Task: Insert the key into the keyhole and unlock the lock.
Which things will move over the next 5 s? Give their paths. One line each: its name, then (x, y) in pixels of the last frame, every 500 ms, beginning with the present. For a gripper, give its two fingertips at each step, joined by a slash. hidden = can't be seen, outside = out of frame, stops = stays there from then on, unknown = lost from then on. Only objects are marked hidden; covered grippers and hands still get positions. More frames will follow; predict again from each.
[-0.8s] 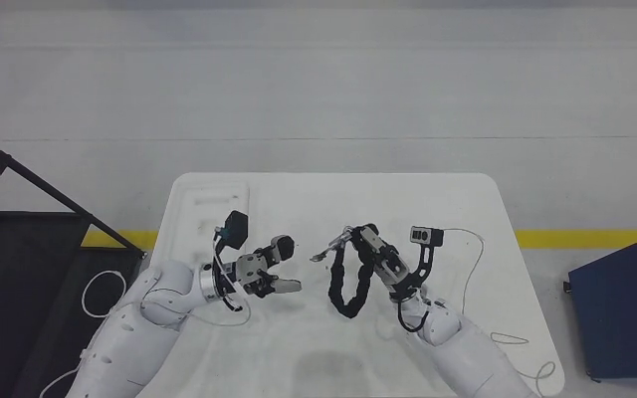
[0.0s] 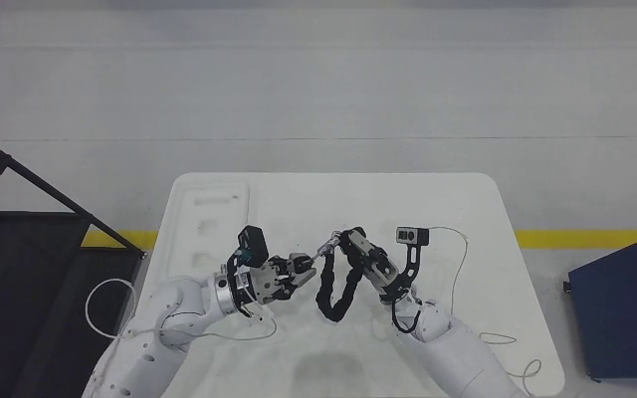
black fabric-covered chain lock: (339, 275) (338, 276) (338, 276) (345, 280) (348, 281) (356, 274) (350, 261) (339, 254) (330, 256) (328, 273) (334, 283)
small silver key: (313, 259) (310, 255) (307, 251) (315, 255) (321, 253) (330, 243) (326, 229) (316, 224) (304, 229) (298, 244) (307, 245)
robot's left gripper: (313, 259)/(319, 273) (315, 258)/(316, 258) (305, 245)/(306, 246) (312, 248)/(313, 248) (314, 242)/(324, 248) (290, 228)/(335, 267) (289, 232)/(321, 279) (306, 257)/(319, 314) (311, 265)/(320, 319) (319, 289)/(319, 290) (315, 287)/(315, 287)
robot's right gripper: (348, 231)/(348, 231) (348, 233)/(347, 233) (346, 234)/(345, 234) (356, 235)/(355, 235) (360, 236)/(359, 236) (370, 230)/(369, 230) (363, 218)/(362, 218) (348, 207)/(347, 207) (327, 216)/(327, 216) (320, 225)/(319, 225) (331, 222)/(331, 222)

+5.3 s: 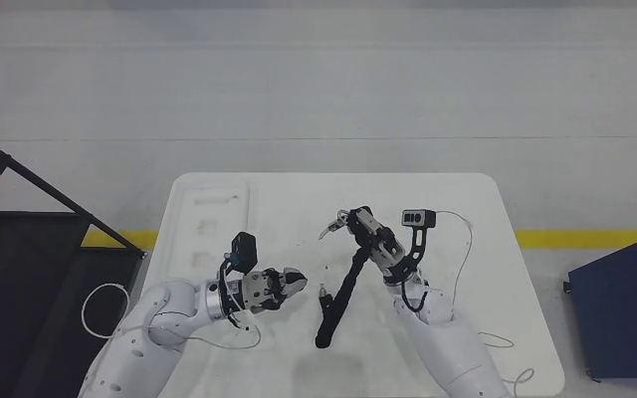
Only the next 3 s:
black fabric-covered chain lock: (343, 280) (355, 274) (354, 276) (351, 281) stops
small silver key: (324, 233) (351, 222) (356, 228) (345, 253) (346, 263) (348, 262) (351, 260)
robot's left gripper: (309, 280)/(309, 280) (273, 246)/(288, 289) (268, 242)/(287, 297) stops
robot's right gripper: (356, 210)/(355, 210) (378, 200)/(377, 200) (368, 209)/(368, 209) (348, 225)/(348, 225) (361, 227)/(362, 227) (371, 215)/(389, 216) (375, 239)/(390, 217)

